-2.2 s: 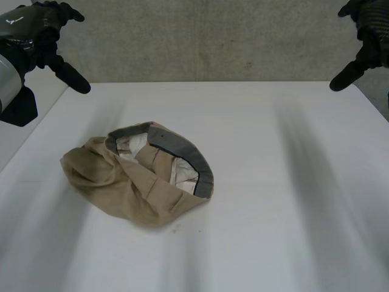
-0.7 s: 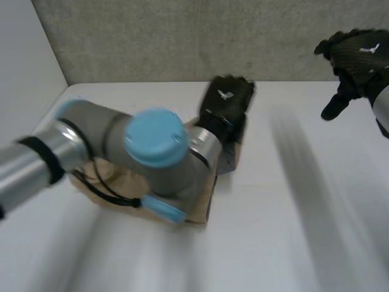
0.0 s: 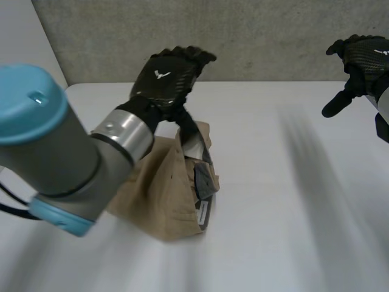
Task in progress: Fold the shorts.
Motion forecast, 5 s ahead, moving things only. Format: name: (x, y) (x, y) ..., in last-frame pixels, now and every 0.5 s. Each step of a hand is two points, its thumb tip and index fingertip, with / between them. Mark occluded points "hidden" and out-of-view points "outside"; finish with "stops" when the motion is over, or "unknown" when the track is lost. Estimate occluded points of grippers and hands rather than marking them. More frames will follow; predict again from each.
khaki shorts: (154, 181) (170, 188) (173, 190) (176, 125) (177, 91) (171, 150) (171, 151) (173, 147) (162, 145) (163, 73) (171, 36)
left robot hand: (196, 134)/(214, 58) (167, 126)/(181, 71) (140, 146)/(159, 105) (116, 94)/(127, 69) (111, 91)/(114, 71) (130, 188)/(137, 152) (136, 155)/(147, 119) (144, 145)/(153, 127) (106, 115)/(108, 99) outside outside
right robot hand: (325, 114)/(328, 53) (288, 143)/(287, 89) (249, 187)/(250, 142) (247, 109)/(245, 82) (249, 64)/(241, 47) (237, 156)/(222, 132) (236, 166)/(217, 144) (244, 149)/(223, 123) (272, 107)/(257, 85) outside outside

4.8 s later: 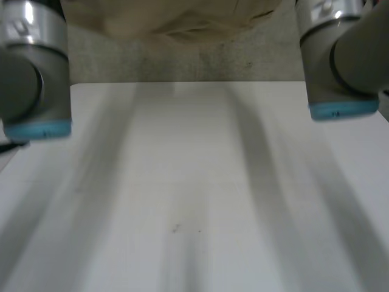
khaki shorts: (167, 6) (180, 101) (188, 158) (187, 157) (184, 161) (181, 172) (179, 181) (179, 181) (180, 169) (175, 165) (180, 171)
left robot hand: outside outside (116, 196)/(124, 162) (125, 189)/(133, 171) (124, 179)/(129, 166) (126, 195)/(132, 180) (129, 198)/(136, 182) (132, 229)/(142, 208) (119, 171)/(121, 162) (115, 151)/(116, 139) (127, 190)/(133, 163)
right robot hand: outside outside (263, 183)/(252, 166) (267, 182)/(257, 164) (267, 178)/(256, 159) (267, 170)/(253, 151) (266, 168)/(252, 148) (269, 176)/(255, 159) (276, 160)/(261, 137) (261, 143)/(248, 120) (250, 155)/(239, 132)

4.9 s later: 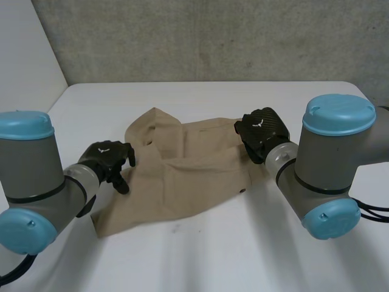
khaki shorts: (180, 171) (179, 165) (178, 146) (195, 168) (212, 190) (198, 183) (140, 133) (118, 114) (120, 115) (140, 118) (150, 125)
left robot hand: (126, 191)/(132, 164) (128, 171)/(134, 148) (122, 125)/(126, 114) (124, 177)/(130, 164) (127, 230)/(134, 215) (124, 214)/(131, 197) (114, 95)/(116, 76) (114, 38)/(115, 21) (122, 23)/(123, 11) (148, 9)/(148, 2) (165, 35)/(168, 21)
right robot hand: (250, 155)/(239, 131) (250, 144)/(238, 120) (252, 108)/(241, 82) (278, 160)/(260, 135) (304, 212)/(279, 187) (308, 206)/(284, 176) (281, 115)/(268, 68) (246, 106)/(240, 54) (206, 150)/(205, 104) (199, 169)/(202, 124) (212, 179)/(215, 135)

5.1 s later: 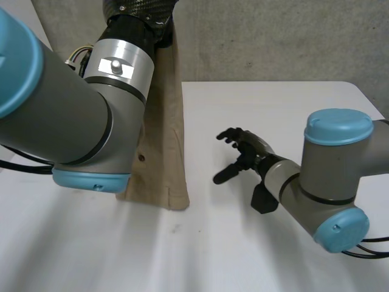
khaki shorts: (152, 127) (152, 125) (181, 102) (210, 187) (191, 9) (213, 136) (215, 137) (214, 137) (213, 140) (215, 172) (221, 207)
left robot hand: (168, 43)/(171, 27) (173, 40)/(176, 26) (129, 18)/(132, 6) (129, 163)/(137, 152) outside (149, 176)/(156, 162) (143, 171)/(149, 155) (138, 159)/(144, 144) (133, 166)/(139, 152) (118, 219)/(128, 201) (123, 251)/(135, 237)
right robot hand: (216, 181)/(218, 137) (177, 192)/(185, 150) (244, 111)/(233, 77) (261, 162)/(242, 144) (271, 6)/(267, 0) (255, 175)/(246, 153) (270, 185)/(262, 161) (277, 188)/(270, 165) (281, 181)/(276, 170) (297, 222)/(287, 213) (324, 251)/(310, 240)

